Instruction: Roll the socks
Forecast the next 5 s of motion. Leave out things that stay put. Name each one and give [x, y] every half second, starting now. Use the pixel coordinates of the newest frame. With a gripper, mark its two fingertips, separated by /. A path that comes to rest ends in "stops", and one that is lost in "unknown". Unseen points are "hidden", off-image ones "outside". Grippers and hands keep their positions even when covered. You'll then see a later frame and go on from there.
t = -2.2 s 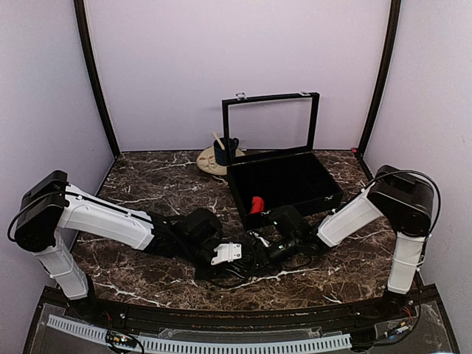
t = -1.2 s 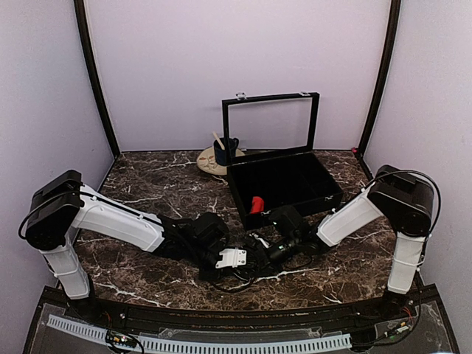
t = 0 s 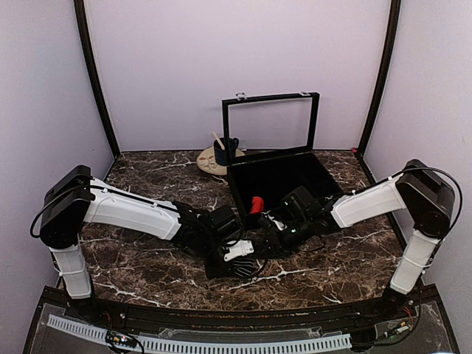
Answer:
black striped socks: [240, 268] [237, 269] [234, 270] [231, 271] [228, 273] [226, 274] stops
robot's left gripper: [230, 275]/[230, 276] [230, 281]/[231, 281] [226, 284]/[226, 285] [223, 286]/[224, 286] [221, 288]/[222, 288] [220, 289]/[221, 289] [220, 289]/[220, 289] [213, 282]/[217, 283] [205, 270]/[211, 272] [196, 260]/[203, 262] [199, 265]/[206, 269]
robot's right gripper: [257, 255]/[262, 256] [267, 250]/[272, 248] [268, 262]/[273, 257] [245, 280]/[249, 267] [238, 287]/[239, 272] [238, 290]/[238, 276] [235, 285]/[235, 283] [235, 284]/[235, 284] [236, 281]/[236, 281] [235, 280]/[235, 280] [234, 278]/[234, 278]

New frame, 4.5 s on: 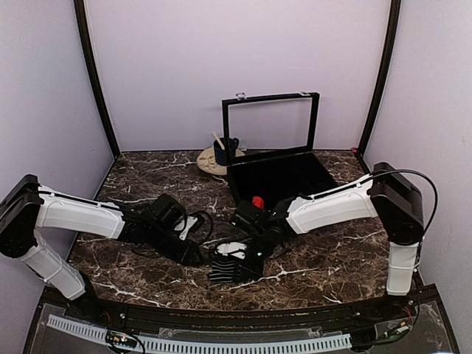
robot's left gripper: [196, 259]/[203, 262] [199, 265]/[206, 270] [208, 271]/[214, 279] [217, 273]/[222, 283] [219, 279]/[222, 287] [223, 284]/[223, 286] [224, 286]/[224, 287] [222, 285]/[223, 285] [220, 284]/[220, 285] [220, 287]/[220, 287] [219, 288]/[219, 289]
robot's right gripper: [235, 280]/[235, 280] [233, 278]/[233, 278] [232, 281]/[232, 281] [233, 282]/[233, 282] [234, 283]/[234, 283] [235, 283]/[235, 283] [237, 282]/[239, 280] [245, 277]/[247, 275] [256, 270]/[258, 266] [254, 278]/[257, 270] [238, 289]/[239, 279]

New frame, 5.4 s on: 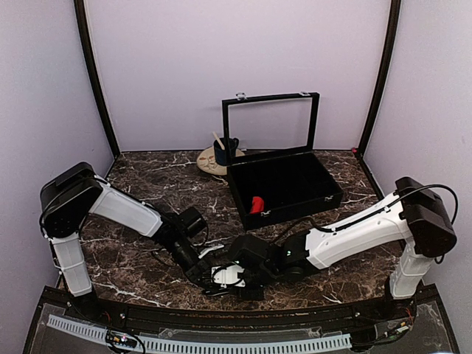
black striped socks: [219, 282] [219, 281] [218, 280] [219, 278] [219, 277] [220, 277] [221, 277] [223, 277] [225, 279] [228, 279] [231, 280]
robot's left gripper: [216, 291]/[216, 291] [216, 291]/[216, 291] [213, 286]/[215, 287] [207, 277]/[210, 278] [197, 268]/[202, 270] [197, 264]/[202, 269] [199, 271]/[204, 278] [211, 275]/[215, 285] [218, 278]/[221, 289] [220, 286]/[221, 294] [223, 289]/[223, 291]

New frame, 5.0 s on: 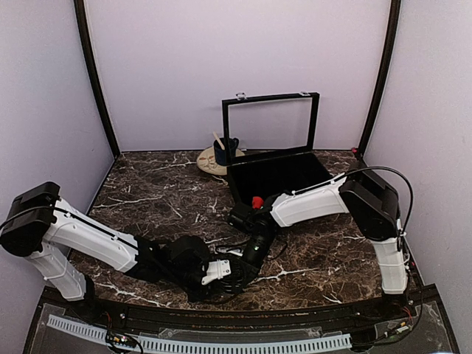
robot's left gripper: [223, 289]/[223, 291] [225, 288]/[225, 289] [227, 289]/[227, 290] [230, 287]/[230, 288] [229, 286]/[230, 286] [228, 285]/[228, 286] [226, 286]/[226, 286] [225, 287]/[226, 287] [225, 286]/[225, 287] [218, 278]/[221, 279] [210, 265]/[214, 268]
robot's right gripper: [234, 290]/[234, 290] [238, 290]/[239, 288] [247, 282]/[249, 281] [259, 275]/[261, 273] [274, 260]/[276, 257] [258, 280]/[261, 271] [240, 290]/[242, 280] [238, 291]/[239, 282] [237, 286]/[238, 285] [238, 284]/[238, 283] [242, 283]/[242, 282]

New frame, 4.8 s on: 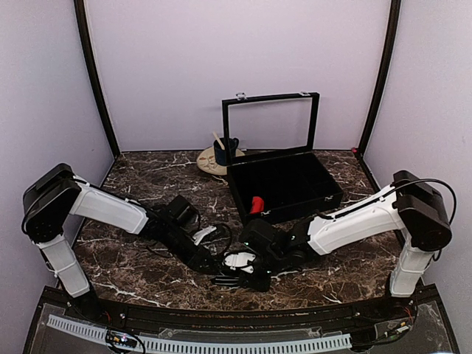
black striped socks: [229, 278] [234, 276] [236, 275] [236, 276] [238, 276] [240, 276] [243, 276] [244, 276] [244, 276] [242, 276] [239, 277]
robot's left gripper: [213, 270]/[217, 272] [215, 258]/[220, 263] [217, 264]/[222, 272] [227, 273]/[230, 284] [226, 275]/[228, 286] [229, 275]/[230, 286] [233, 280]/[233, 282] stops
robot's right gripper: [240, 283]/[240, 282] [246, 282]/[246, 281] [246, 282]/[246, 281] [246, 282]/[246, 282] [246, 283]/[247, 283] [247, 285]/[247, 285] [249, 285]/[249, 285] [249, 283]/[250, 282] [253, 276]/[256, 275] [263, 271]/[265, 269] [270, 262]/[274, 258]

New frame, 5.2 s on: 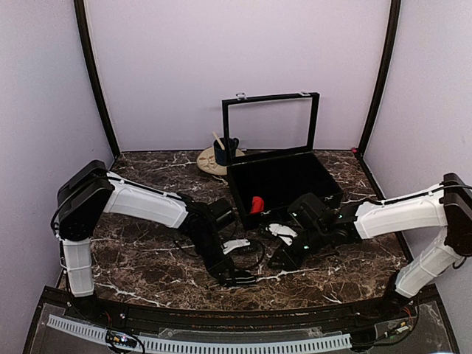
robot's left gripper: [232, 283]/[233, 284] [229, 284]/[230, 285] [228, 286]/[228, 286] [226, 287]/[227, 287] [226, 288]/[226, 288] [225, 284]/[227, 284] [218, 269]/[221, 271] [218, 265]/[221, 269] [210, 260]/[215, 265] [211, 255]/[216, 264] [220, 277]/[223, 288]
robot's right gripper: [269, 266]/[272, 261] [260, 280]/[263, 270] [244, 288]/[246, 275] [239, 292]/[240, 279] [239, 290]/[239, 283] [239, 286]/[239, 284] [239, 284]/[240, 283] [242, 287]/[242, 286] [244, 289]/[244, 288] [241, 288]/[241, 288] [240, 288]/[240, 287]

